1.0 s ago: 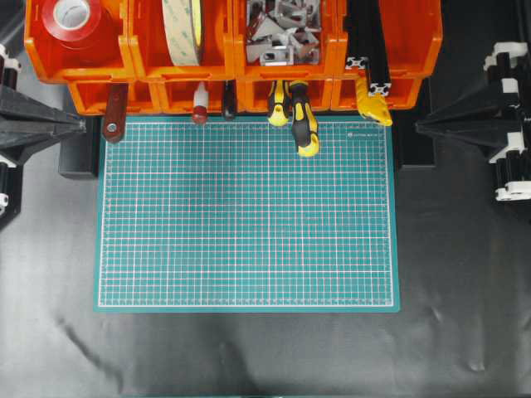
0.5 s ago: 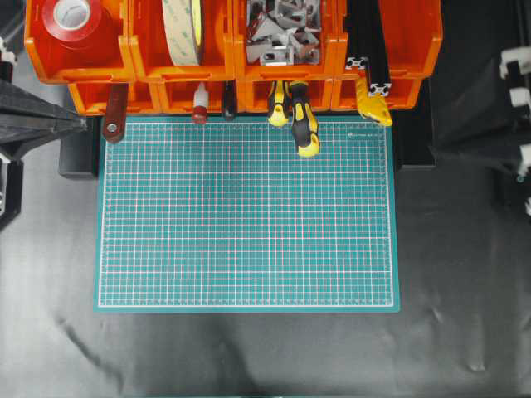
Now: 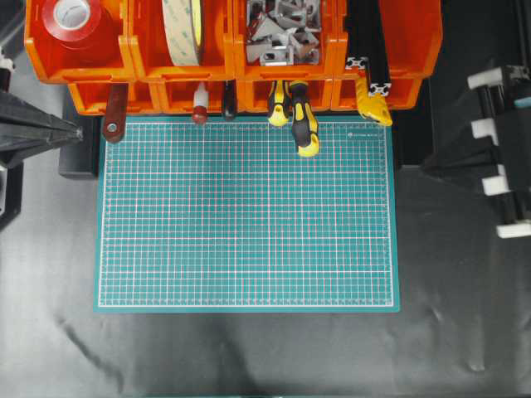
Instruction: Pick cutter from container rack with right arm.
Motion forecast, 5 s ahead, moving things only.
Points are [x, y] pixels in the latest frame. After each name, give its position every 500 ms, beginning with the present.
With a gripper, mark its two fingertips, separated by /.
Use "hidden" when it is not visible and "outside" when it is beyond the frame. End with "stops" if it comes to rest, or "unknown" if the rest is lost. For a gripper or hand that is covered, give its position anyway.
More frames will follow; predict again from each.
yellow utility cutter: [371, 99] [371, 99] [371, 99] [371, 99] [371, 99] [372, 99] [374, 104] [377, 118] [384, 172] [321, 212] [252, 231]
robot's left gripper: [67, 136]/[66, 144] [54, 134]/[53, 142] [54, 135]/[54, 143] [53, 134]/[52, 142] [48, 134]/[47, 142] [45, 133]/[44, 142] [45, 133]/[44, 141] [35, 128]/[34, 137] [29, 129]/[28, 137] [26, 128]/[25, 136] [19, 132]/[18, 141]
robot's right gripper: [413, 183]/[411, 172] [407, 176]/[409, 166] [389, 195]/[398, 140] [365, 181]/[373, 128] [355, 158]/[364, 106] [356, 149]/[362, 113] [361, 157]/[366, 130] [362, 179]/[368, 155] [373, 241]/[378, 215] [314, 317]/[311, 295] [251, 269]/[245, 250]

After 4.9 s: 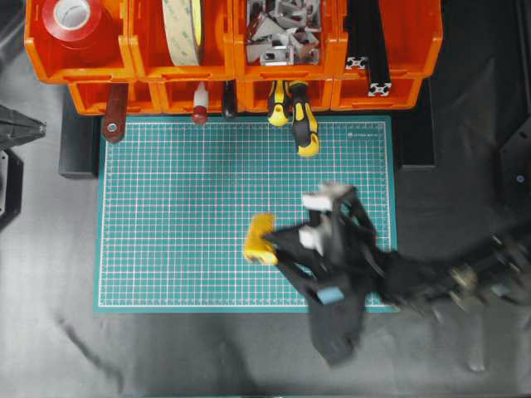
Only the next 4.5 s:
yellow utility cutter: [260, 239] [226, 201] [225, 198] [241, 213] [247, 217] stops
robot's left gripper: [22, 131]/[21, 140] [10, 131]/[9, 139] [17, 135]/[16, 144] [19, 139]/[18, 147] [22, 147]/[20, 155] [19, 148]/[17, 156] stops
robot's right gripper: [263, 284]/[258, 265] [225, 244]/[217, 228] [240, 246]/[232, 230] [259, 257]/[252, 242] [277, 281]/[260, 240] [278, 293]/[267, 242] [328, 302]/[313, 245] [383, 265]/[370, 207] [387, 263]/[374, 206] [387, 263]/[375, 207]

